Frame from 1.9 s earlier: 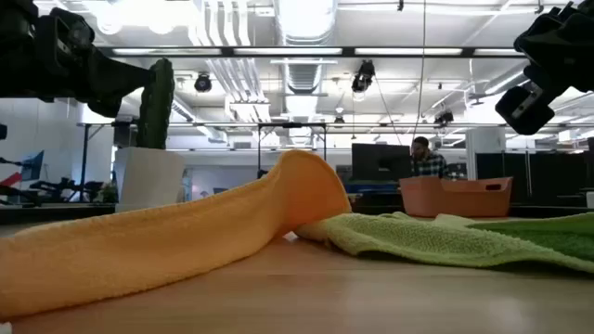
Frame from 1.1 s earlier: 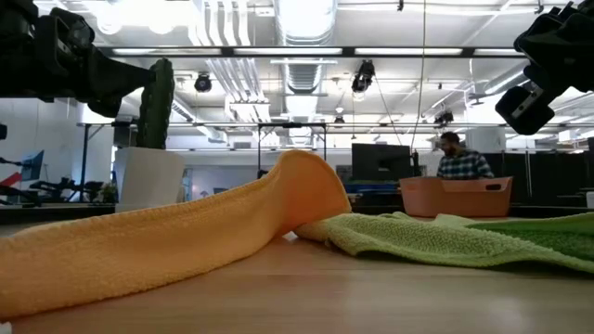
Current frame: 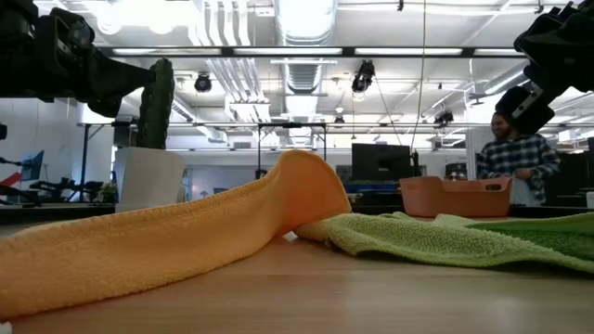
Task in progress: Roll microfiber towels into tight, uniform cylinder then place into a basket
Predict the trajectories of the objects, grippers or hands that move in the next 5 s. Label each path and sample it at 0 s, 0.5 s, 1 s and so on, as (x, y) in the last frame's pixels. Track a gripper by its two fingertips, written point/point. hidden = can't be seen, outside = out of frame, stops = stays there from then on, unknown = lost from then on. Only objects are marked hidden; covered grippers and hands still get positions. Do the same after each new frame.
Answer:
robot's left gripper: (157, 89)/(157, 89) (157, 89)/(157, 89) (157, 89)/(157, 89) (157, 87)/(157, 87) (156, 42)/(156, 42) (229, 68)/(221, 61) (232, 35)/outside (92, 92)/outside outside outside outside
robot's right gripper: (522, 46)/(522, 46) (522, 46)/(522, 46) (522, 46)/(522, 46) (492, 48)/(492, 48) (455, 78)/(455, 78) (455, 88)/(455, 88) (454, 96)/(454, 96) (461, 97)/(461, 97) (462, 124)/(462, 124) (455, 114)/(455, 114) (458, 124)/(458, 124)

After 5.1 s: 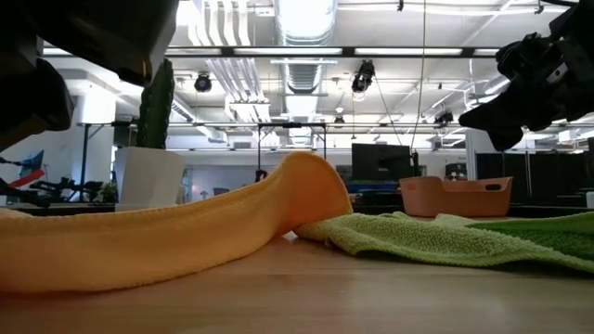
orange microfiber towel: (174, 234) (166, 217) (153, 164) (170, 152) (173, 156) (176, 159) stops
green microfiber towel: (464, 239) (464, 239) (464, 239) (464, 239) (464, 239) (464, 239) (480, 235) (523, 229) (546, 225) stops
robot's left gripper: outside outside (73, 18)/(73, 18) (93, 20)/(93, 20) (128, 33)/(128, 33) (120, 37)/(120, 37) stops
robot's right gripper: (459, 124)/(459, 124) (462, 108)/(462, 108) (459, 55)/(445, 67) (406, 52)/(388, 63) (343, 167)/(332, 166) (333, 166)/(324, 167) (401, 250)/(391, 235) (533, 233)/(526, 219) (426, 89)/(415, 107) (376, 228)/(372, 217) (340, 240)/(347, 222)

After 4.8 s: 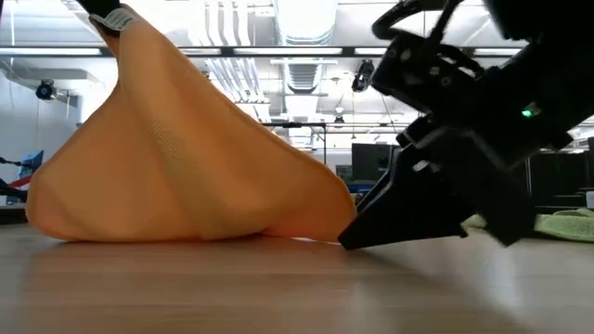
orange microfiber towel: (176, 160) (170, 165) (169, 158) (225, 114) (251, 106) (265, 107) (278, 109) (328, 149) (364, 180) (381, 198) (398, 216)
robot's left gripper: (122, 33)/(122, 33) (114, 43)/(114, 43) (102, 39)/(102, 39) outside outside outside (188, 3)/(188, 3) (154, 27)/(154, 27) (45, 72)/(45, 72) outside (310, 83)/(285, 43)
robot's right gripper: (342, 243)/(348, 226) (340, 233)/(344, 220) (344, 217)/(344, 216) (375, 37)/(375, 37) outside outside (364, 5)/(364, 5) (405, 40)/(405, 40) (504, 78)/(504, 78) (521, 112)/(521, 112) (473, 89)/(473, 89)

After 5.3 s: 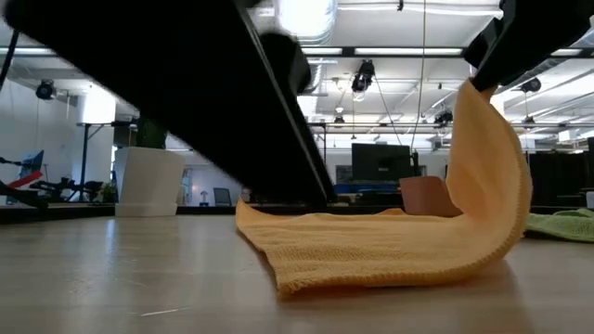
orange microfiber towel: (408, 227) (402, 225) (396, 222) (390, 219) (336, 167) (283, 116) (311, 161) (338, 206) (350, 220) (355, 225) (358, 229)
robot's left gripper: (333, 188)/(326, 184) (339, 216)/(339, 218) (346, 249)/(350, 260) (326, 253)/(328, 260) (229, 166)/(229, 166) outside (183, 100)/(183, 100) (206, 167)/(206, 167) (221, 174)/(221, 174) (216, 193)/(216, 193) (224, 206)/(224, 206)
robot's right gripper: (472, 90)/(472, 90) (452, 80)/(452, 80) (443, 78)/(443, 78) (445, 80)/(445, 80) (498, 80)/(498, 80) outside outside (478, 144)/(478, 144) (464, 167)/(464, 167) (454, 178)/(454, 178) (450, 190)/(450, 190)

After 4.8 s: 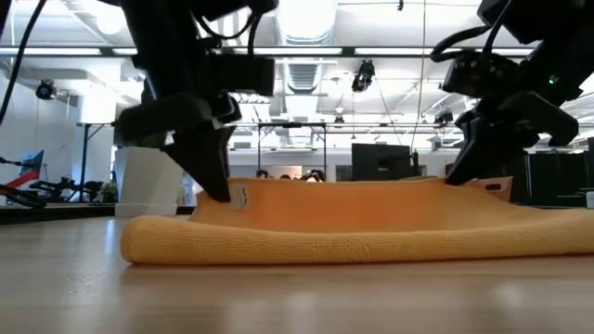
orange microfiber towel: (357, 227) (360, 231) (360, 237) (360, 237) (360, 237) (343, 237) (302, 239) (260, 240) (265, 241) stops
robot's left gripper: (226, 196)/(226, 196) (227, 206)/(227, 206) (234, 192)/(232, 202) (219, 171)/(211, 185) (231, 163)/(217, 181) (256, 203)/(248, 218) (219, 230)/(215, 244) (174, 246)/(172, 256) (217, 219)/(223, 218) (223, 174)/(221, 177) (152, 208)/(138, 215)
robot's right gripper: (447, 186)/(447, 186) (457, 197)/(456, 197) (457, 198)/(452, 194) (446, 168)/(439, 168) (480, 163)/(469, 169) (448, 232)/(448, 229) (385, 230)/(385, 228) (335, 208)/(335, 206) (361, 147)/(359, 146) (399, 133)/(394, 133) (345, 244)/(325, 222)

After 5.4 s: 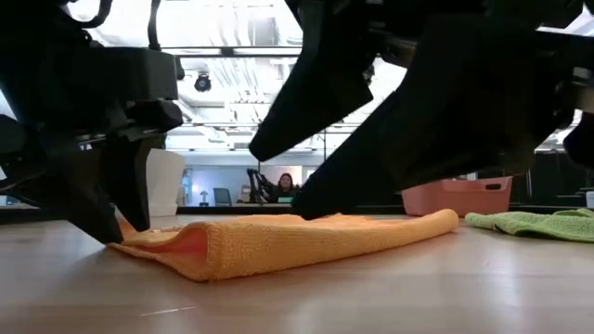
orange microfiber towel: (267, 242) (246, 248) (220, 255) (213, 258) (213, 260) (216, 262) (220, 263) (217, 262) (214, 261) (209, 262) (204, 264)
robot's left gripper: (139, 232)/(117, 247) (110, 236)/(81, 249) (68, 247)/(31, 259) (53, 251)/(16, 263) (53, 251)/(16, 262) (56, 250)/(28, 257) (122, 233)/(110, 228) (117, 254)/(105, 257) (107, 256)/(94, 259) (103, 258)/(88, 261) (97, 247)/(67, 256)
robot's right gripper: (293, 205)/(254, 155) (266, 274)/(235, 215) (311, 326)/(280, 287) outside/(320, 317) (313, 314)/(286, 283) (324, 291)/(299, 261) (311, 153)/(299, 137) (318, 261)/(309, 250) (373, 300)/(371, 297) (396, 275)/(392, 271) (356, 277)/(290, 207)

